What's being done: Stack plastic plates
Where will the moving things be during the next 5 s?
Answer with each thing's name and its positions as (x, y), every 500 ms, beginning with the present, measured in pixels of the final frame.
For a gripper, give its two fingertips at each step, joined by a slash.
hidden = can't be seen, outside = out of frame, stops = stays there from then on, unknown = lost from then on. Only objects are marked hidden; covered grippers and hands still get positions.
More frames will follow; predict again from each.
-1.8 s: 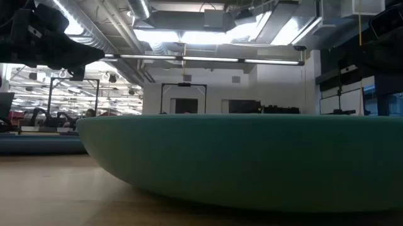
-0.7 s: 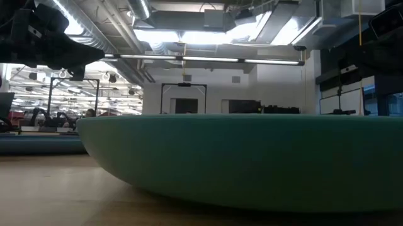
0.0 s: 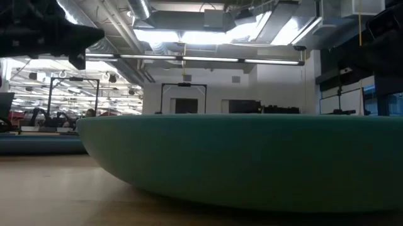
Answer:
large green plate: (252, 159) (252, 159) (252, 159) (252, 159) (252, 159) (252, 159) (252, 159) (252, 159) (217, 167) (208, 163) (146, 122)
robot's left gripper: (102, 32)/(102, 32) (107, 41)/(107, 41) (114, 51)/(114, 51) (135, 37)/(135, 37) outside (198, 60)/(200, 45) (166, 125)/(173, 119) (162, 150)/(167, 147) (173, 143)/(173, 143) (175, 111)/(176, 110) (137, 70)/(138, 70)
robot's right gripper: (341, 60)/(340, 61) (332, 55)/(331, 56) (324, 50)/(324, 51) (314, 46)/(313, 47) (312, 38)/(311, 39) (309, 50)/(307, 52) (313, 61)/(303, 68) (313, 61)/(303, 69) (309, 72)/(301, 77) stops

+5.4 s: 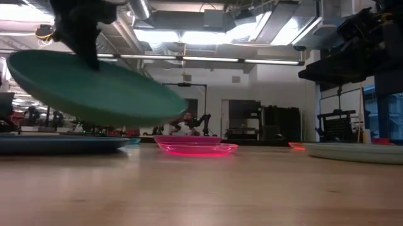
large green plate: (96, 89) (84, 99) (62, 102) (52, 121) (50, 133) stops
opaque magenta plate: (187, 140) (187, 140) (187, 140) (187, 140) (187, 140) (187, 140) (188, 140) (189, 140) (186, 140) (177, 141) (162, 120)
robot's left gripper: (95, 70)/(95, 70) (80, 74)/(80, 75) (64, 76)/(65, 77) (49, 88)/(51, 90) (98, 87)/(101, 87) (154, 90)/(157, 89) (167, 127)/(166, 131) (168, 133)/(169, 138) (169, 141)/(168, 145) (169, 146)/(169, 147) (175, 122)/(175, 123)
robot's right gripper: (307, 71)/(300, 76) (307, 67)/(300, 72) (307, 68)/(300, 73) (306, 69)/(299, 73) (301, 64)/(297, 68) (304, 83)/(300, 84) stops

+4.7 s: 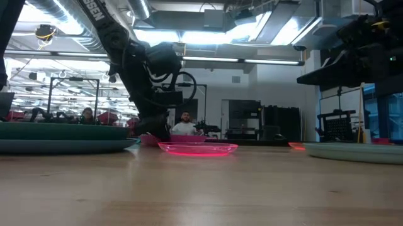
opaque magenta plate: (173, 141) (155, 107) (86, 89) (39, 106) (44, 121) hidden hidden hidden hidden hidden hidden
pale mint plate: (366, 153) (366, 153) (366, 153) (366, 153) (366, 153) (366, 153) (363, 153) (347, 154) (340, 154) stops
robot's left gripper: (169, 144)/(169, 144) (170, 98)/(170, 98) (92, 71)/(92, 71) (45, 103)/(43, 103) (66, 99)/(61, 97) (138, 68)/(137, 61) (138, 90)/(136, 87) (139, 89)/(137, 86) (155, 71)/(157, 68) (171, 90)/(172, 90) (180, 88)/(182, 86)
robot's right gripper: (303, 81)/(299, 82) (303, 83)/(299, 84) (304, 83)/(300, 84) (304, 83)/(300, 84) (308, 99)/(304, 98) (325, 123)/(318, 122) (322, 152)/(313, 149) (284, 147)/(276, 142) (299, 122)/(292, 118) (307, 145)/(303, 143) (307, 154)/(304, 153)

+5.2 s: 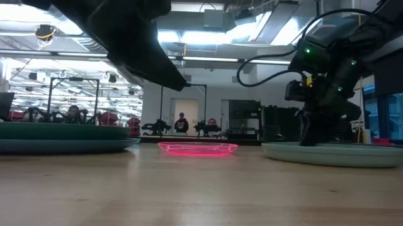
pale mint plate: (334, 154) (307, 136) (302, 97) (300, 87) (298, 78) (278, 60) (238, 56) (168, 67) (82, 95) (49, 105) hidden
robot's left gripper: (183, 89)/(185, 87) (199, 67)/(199, 67) (221, 63)/(218, 70) (234, 66)/(229, 81) (239, 65)/(233, 78) (236, 71)/(234, 74) (223, 60)/(223, 61) (153, 65)/(153, 65) (69, 77)/(68, 76) (42, 110)/(41, 111) (44, 114)/(42, 115)
robot's right gripper: (300, 153)/(300, 153) (276, 125)/(276, 125) (265, 107)/(265, 107) (259, 107)/(259, 107) (254, 101)/(254, 101) (252, 96)/(250, 99) (276, 61)/(271, 67) (284, 78)/(279, 82) stops

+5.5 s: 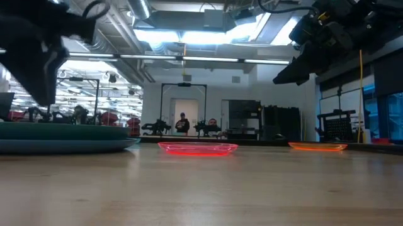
translucent pink plate: (198, 149) (198, 149) (198, 149) (198, 149) (198, 149) (197, 142) (195, 136) (173, 108) (130, 96) (94, 99) (71, 104)
robot's left gripper: (51, 105)/(45, 107) (104, 78)/(99, 75) (179, 68)/(174, 66) (198, 126)/(198, 131) (195, 150)/(195, 156) (194, 158)/(194, 159) (198, 138)/(198, 138) (181, 86)/(181, 86) (136, 80)/(136, 80) (100, 89)/(100, 89) (82, 101)/(82, 102)

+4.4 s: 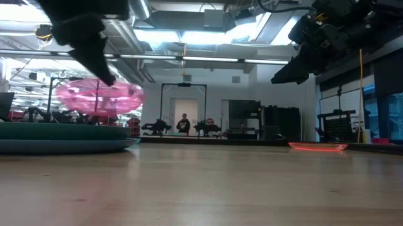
translucent pink plate: (100, 97) (71, 104) hidden hidden hidden hidden hidden hidden hidden hidden hidden
translucent teal plate: (117, 142) (117, 142) (117, 142) (117, 142) (117, 142) (117, 142) (118, 141) (119, 140) (120, 139) (122, 117) (123, 103)
robot's left gripper: (111, 86)/(112, 86) (86, 95)/(86, 95) (75, 116)/(75, 116) (72, 114)/(72, 118) (123, 75)/(128, 78) (135, 114)/(142, 118) (125, 140)/(131, 145) (126, 142)/(128, 143) (131, 138)/(131, 138) (137, 107)/(137, 107) (108, 89)/(108, 89)
robot's right gripper: (277, 78)/(274, 82) (277, 78)/(274, 82) (275, 78)/(273, 82) (275, 78)/(272, 82) (270, 69)/(268, 73) stops

